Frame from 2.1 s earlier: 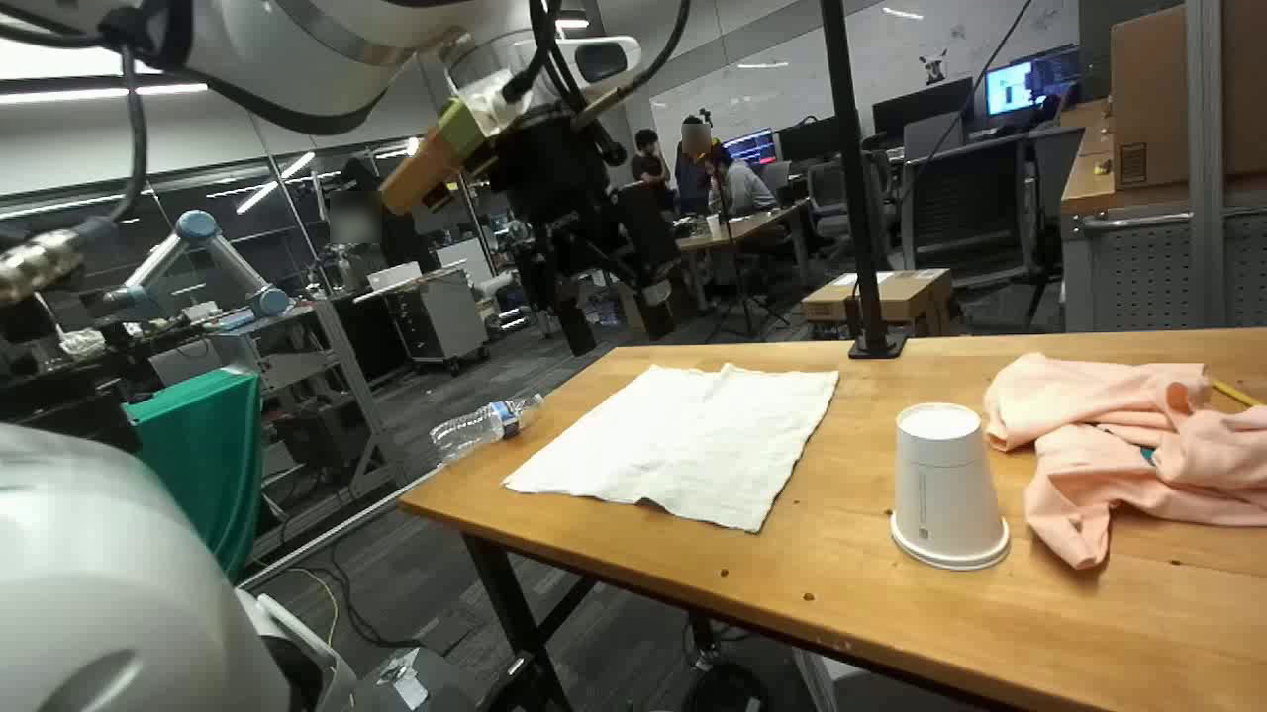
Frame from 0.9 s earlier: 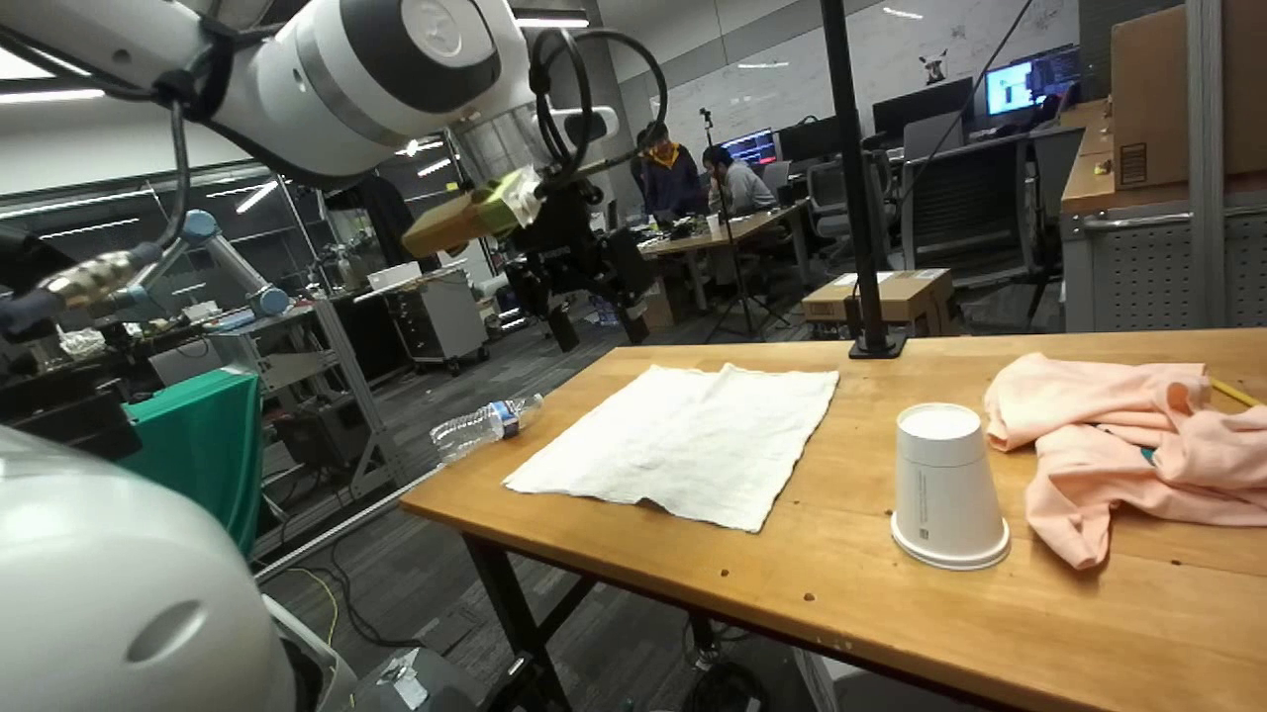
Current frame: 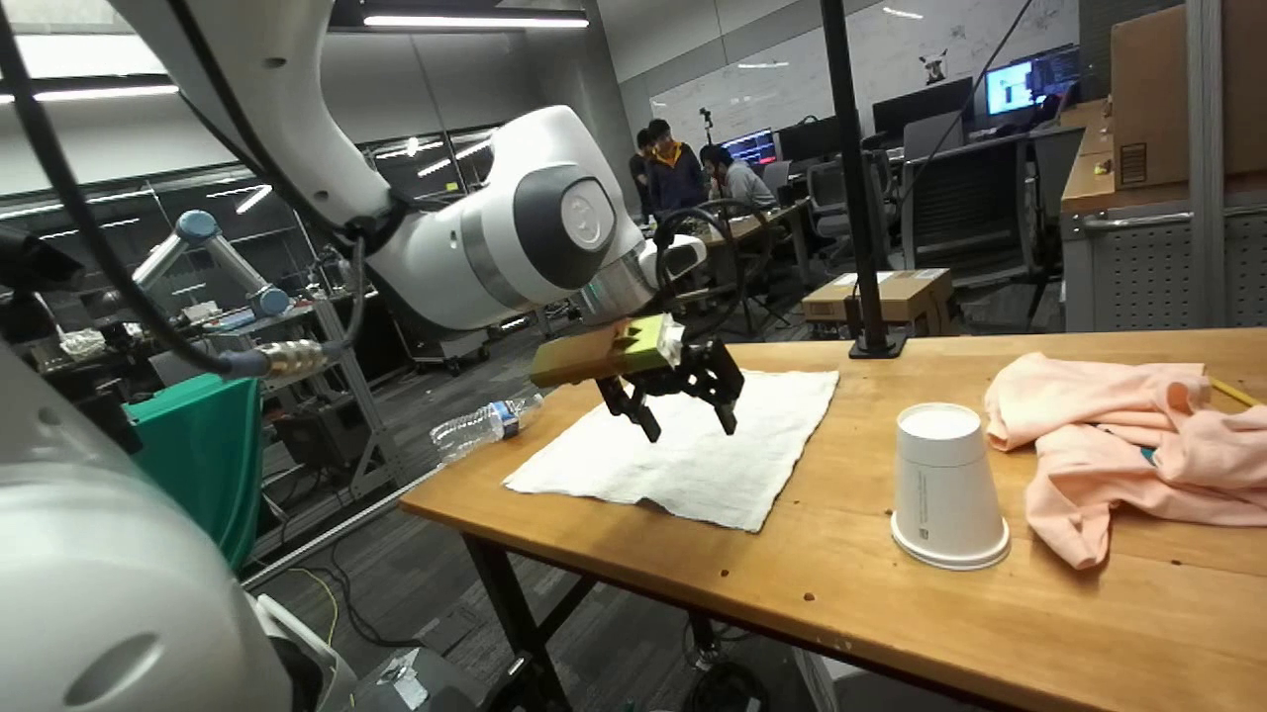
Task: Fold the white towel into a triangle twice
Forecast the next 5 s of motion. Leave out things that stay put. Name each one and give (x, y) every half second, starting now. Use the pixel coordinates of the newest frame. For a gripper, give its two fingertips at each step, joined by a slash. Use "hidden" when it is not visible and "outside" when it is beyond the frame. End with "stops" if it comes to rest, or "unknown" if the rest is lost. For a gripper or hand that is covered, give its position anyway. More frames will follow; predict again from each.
white towel: (683, 439) (683, 439) (683, 439) (683, 439) (684, 439) (687, 439) (689, 439) (681, 428) (674, 418) (666, 409) (648, 400)
gripper: (726, 428)/(656, 436) (788, 440)/(713, 446) (784, 480)/(711, 474) (795, 514)/(718, 505) (783, 523)/(705, 515) (777, 524)/(724, 520) (753, 515)/(747, 515) (761, 425)/(757, 426) (702, 364)/(700, 365) (653, 349)/(650, 350) (614, 344)/(611, 345)

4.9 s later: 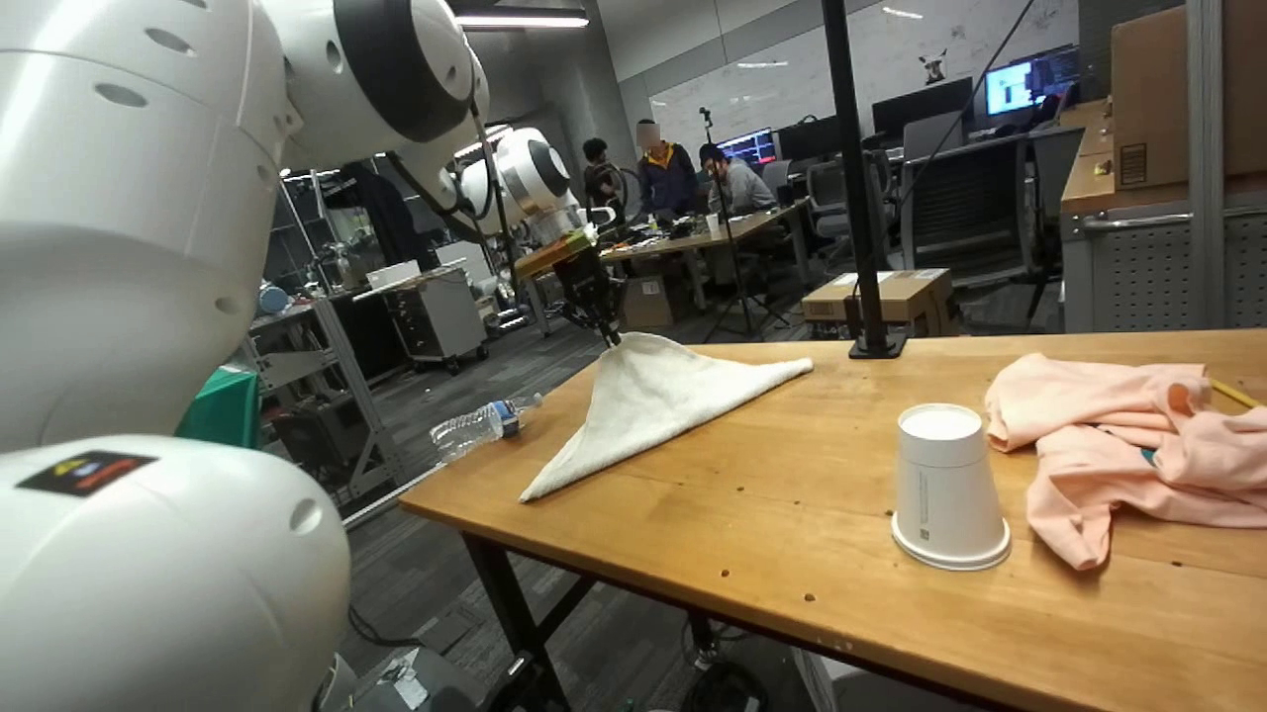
gripper: (618, 343)/(616, 344) (594, 352)/(591, 353) (605, 334)/(579, 341) (678, 284)/(635, 299) (734, 292)/(689, 308) (772, 296)/(726, 308) (781, 321)/(738, 328) (787, 367)/(744, 371) (773, 379)/(740, 381) (748, 382)/(739, 383) (733, 344)/(730, 344)

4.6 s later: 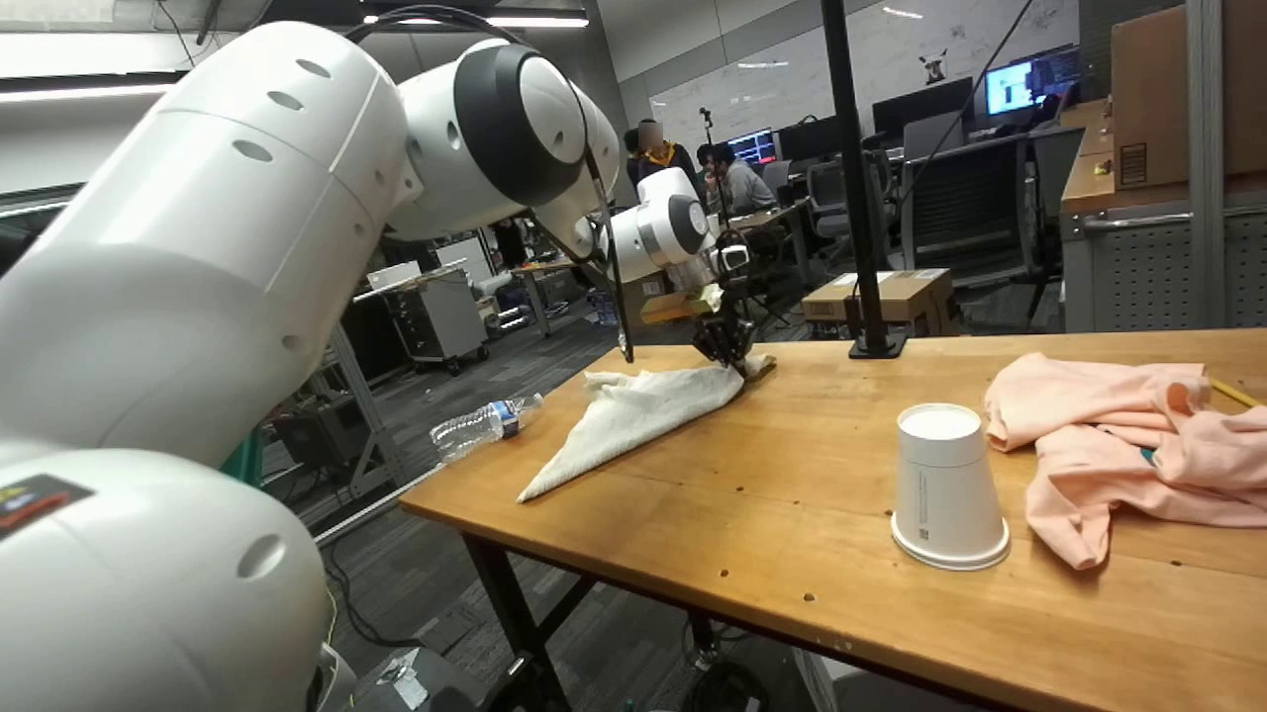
white towel: (639, 411) (636, 406) (627, 406) (594, 421) (555, 440) (533, 451) (510, 462) (496, 470) (489, 475) stops
gripper: (743, 379)/(739, 379) (728, 335)/(726, 335) (681, 324)/(678, 325) (592, 355)/(590, 356) (502, 393)/(499, 395) (479, 418)/(477, 420) (445, 436)/(442, 438) (422, 442)/(418, 443) stops

